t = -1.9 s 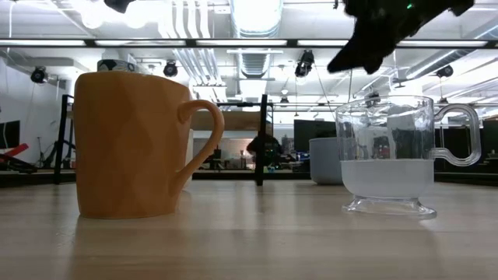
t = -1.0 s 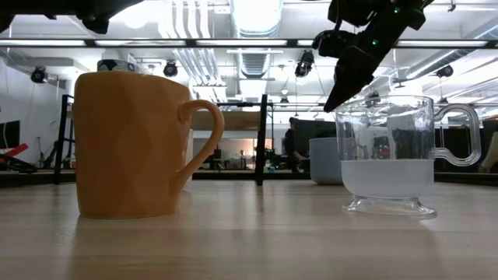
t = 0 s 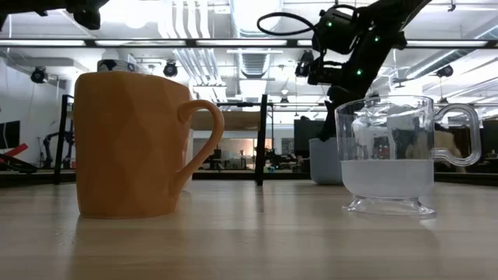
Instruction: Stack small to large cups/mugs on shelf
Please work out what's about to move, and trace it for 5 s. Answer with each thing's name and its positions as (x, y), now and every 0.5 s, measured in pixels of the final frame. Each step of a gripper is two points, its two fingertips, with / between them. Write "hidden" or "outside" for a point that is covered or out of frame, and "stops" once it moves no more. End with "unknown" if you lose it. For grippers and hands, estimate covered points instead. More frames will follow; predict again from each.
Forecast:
light grey mug: (334, 161) (333, 161) (333, 161) (333, 152) (331, 112) (321, 71) (306, 47) (281, 44) (253, 42) (231, 44) (220, 39)
robot's right gripper: (321, 141)/(322, 139) (322, 148)/(323, 146) (322, 146)/(322, 145) (324, 141)/(324, 141) (323, 90)/(323, 90) (312, 41)/(312, 41) (303, 24)/(303, 24) (270, 20)/(270, 20) (245, 17)/(245, 17) (226, 20)/(226, 20) (220, 17)/(220, 17)

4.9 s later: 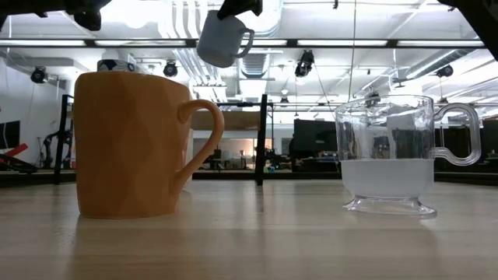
light grey mug: (223, 39) (209, 38) (197, 54) (191, 71) (195, 86) (195, 82) (195, 86) stops
robot's right gripper: (220, 17)/(220, 17) (207, 17)/(207, 17) (195, 34)/(195, 34) (189, 52)/(189, 52) (193, 68)/(193, 68) (192, 63)/(192, 63) (192, 65)/(193, 65) (191, 63)/(194, 65) (203, 34)/(204, 37) outside/(253, 3) (311, 10)/(308, 13)

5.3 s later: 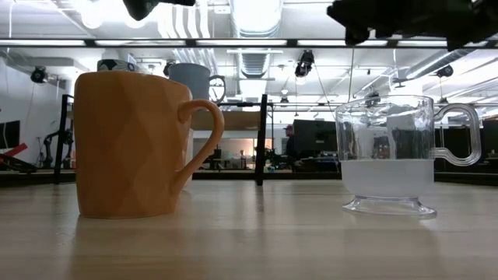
light grey mug: (192, 86) (192, 86) (192, 86) (192, 86) (192, 86) (192, 86) (192, 86) (188, 86) (181, 85) (174, 84) (173, 87)
robot's left gripper: outside (190, 34)/(190, 34) (191, 41)/(191, 41) (191, 52)/(189, 50) (192, 64)/(190, 63) (189, 68)/(188, 67) (189, 70)/(188, 70) (188, 70)/(187, 70) (181, 69)/(181, 69) (177, 64)/(177, 64) (178, 70)/(178, 70)
robot's right gripper: (332, 8)/(328, 11) (355, 14)/(351, 17) (359, 18)/(354, 21) stops

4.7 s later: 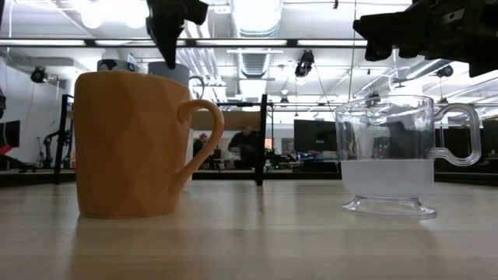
robot's left gripper: (175, 69)/(175, 69) (179, 70)/(179, 70) (179, 70)/(179, 70) (179, 70)/(179, 70) (179, 70)/(179, 70) (179, 70)/(179, 70) (181, 67)/(182, 67) (184, 51)/(185, 50) outside outside outside
robot's right gripper: (358, 22)/(354, 24) (358, 22)/(354, 24) (358, 22)/(354, 24) (358, 22)/(354, 24) (358, 22)/(354, 24) (358, 21)/(354, 24) (358, 21)/(354, 24) (358, 20)/(354, 22) (359, 10)/(354, 13) (356, 1)/(351, 4) outside

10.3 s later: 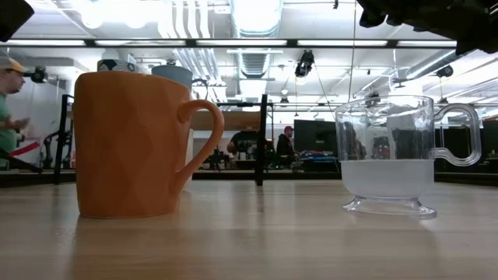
green cup: hidden hidden (3, 39) (103, 18) (179, 14) (185, 33) (175, 55) (166, 78) (160, 81) (155, 85) (155, 87)
robot's left gripper: outside outside outside outside outside (178, 26)/(178, 26) (168, 58)/(168, 58) (166, 63)/(166, 63) (160, 64)/(160, 64) (155, 72)/(155, 72) (154, 76)/(154, 76)
robot's right gripper: outside outside outside outside outside outside (328, 20)/(326, 22) (325, 24)/(324, 26) (326, 28)/(324, 31) stops

